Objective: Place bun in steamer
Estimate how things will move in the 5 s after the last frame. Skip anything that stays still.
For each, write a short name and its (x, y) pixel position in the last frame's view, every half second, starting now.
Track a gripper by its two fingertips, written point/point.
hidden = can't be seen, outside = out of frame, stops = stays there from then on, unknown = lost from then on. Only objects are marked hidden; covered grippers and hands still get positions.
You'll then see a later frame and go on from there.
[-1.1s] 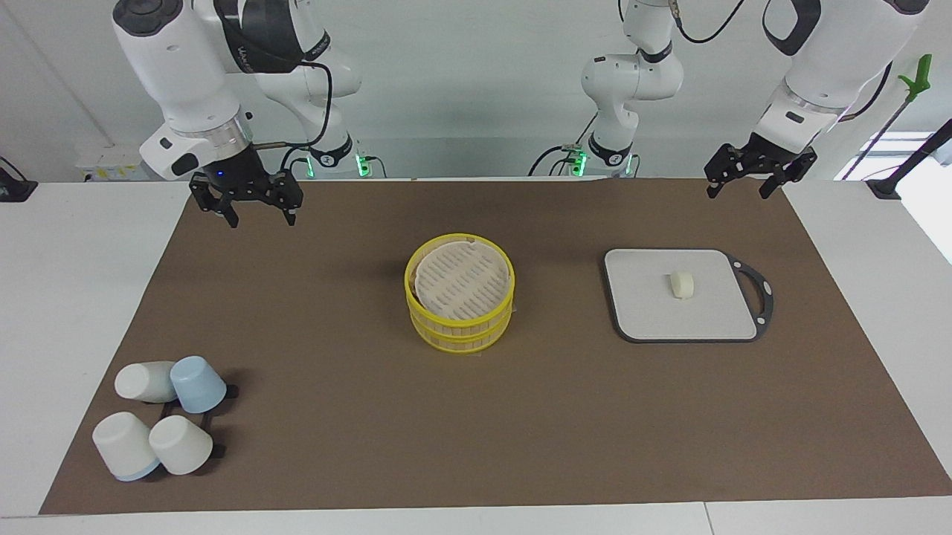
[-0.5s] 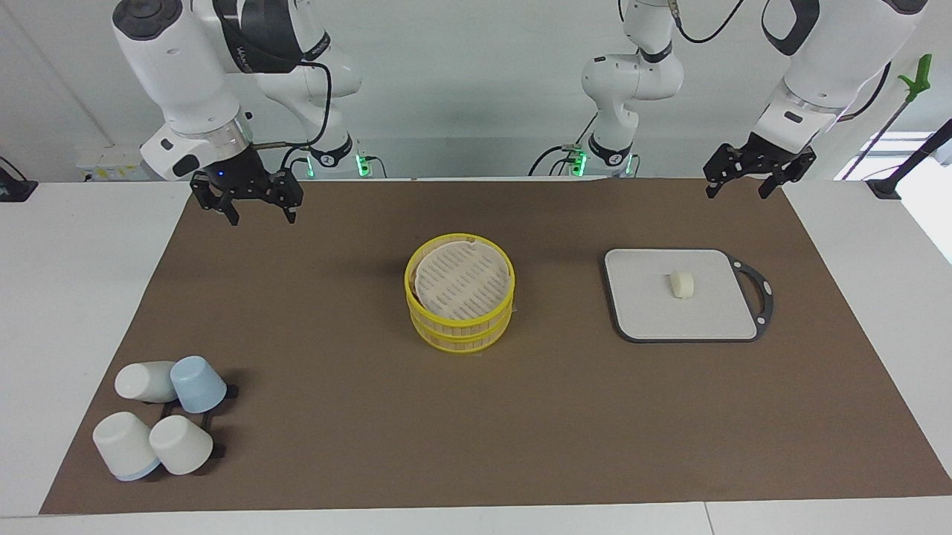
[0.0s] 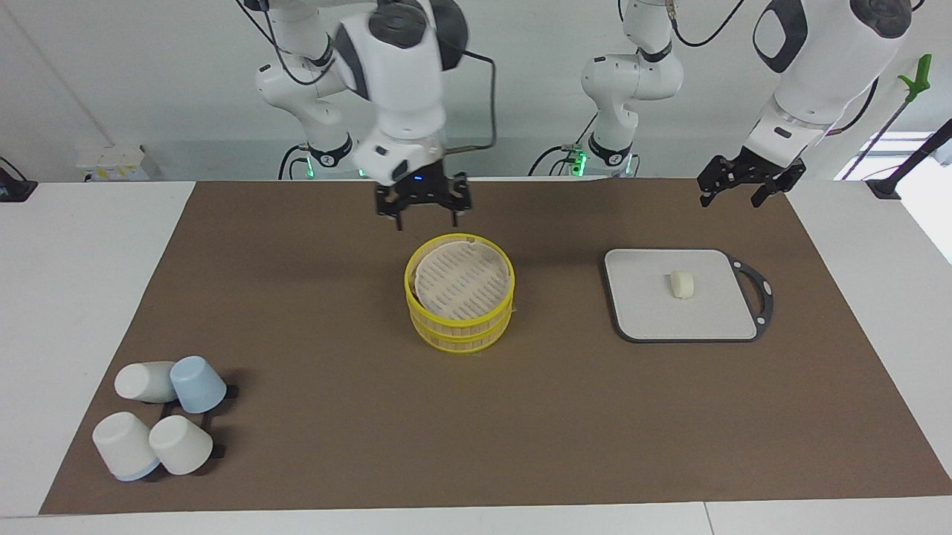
yellow-rimmed steamer lid: (460, 279) (460, 279) (459, 279) (403, 275) (273, 273) (213, 277) (234, 278) (400, 287) (446, 295) (451, 292) (459, 285)
small white bun: (681, 284) (681, 284) (681, 284) (666, 279) (562, 280) (467, 290) (468, 297) hidden hidden hidden hidden
robot's left gripper: (706, 205)/(753, 205) (665, 265)/(704, 268) (662, 283)/(687, 284) (674, 276)/(682, 277) (518, 279)/(528, 278) (457, 299)/(468, 297) (455, 293)/(488, 285) (620, 238)/(662, 230) (716, 216)/(761, 215) (714, 213)/(761, 212) (720, 195)/(768, 195)
robot's right gripper: (410, 231)/(460, 228) (494, 292)/(536, 288) (493, 285)/(520, 283) (480, 273)/(483, 273) (294, 262)/(299, 262) (285, 264)/(290, 263) (296, 265)/(300, 265) (451, 273)/(455, 272) (497, 289)/(500, 288) (503, 285)/(507, 284) (512, 283)/(515, 283)

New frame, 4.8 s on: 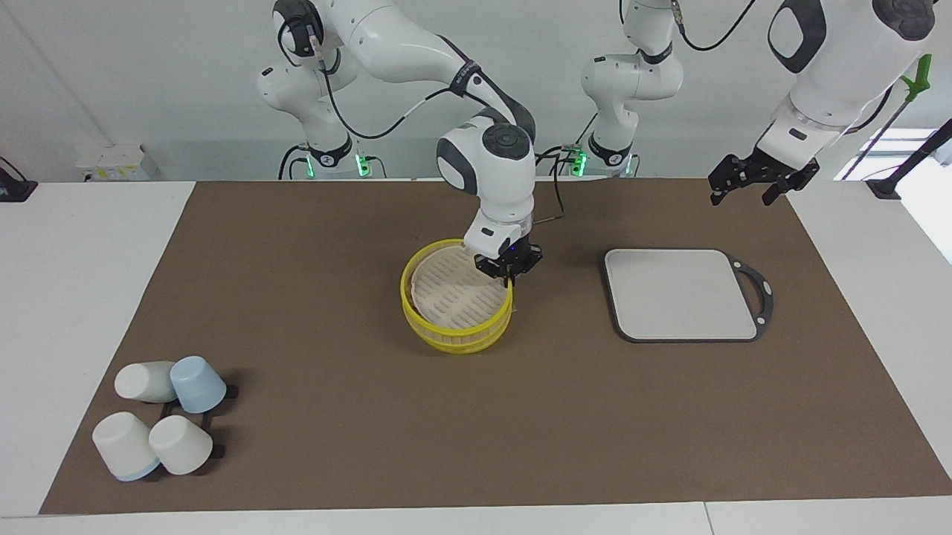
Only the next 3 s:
robot's right gripper: (506, 287)/(510, 286) (512, 282)/(515, 281) (503, 279)/(512, 278) (459, 288)/(503, 286) (285, 223)/(337, 227) (258, 221)/(310, 221) (244, 223)/(297, 223)

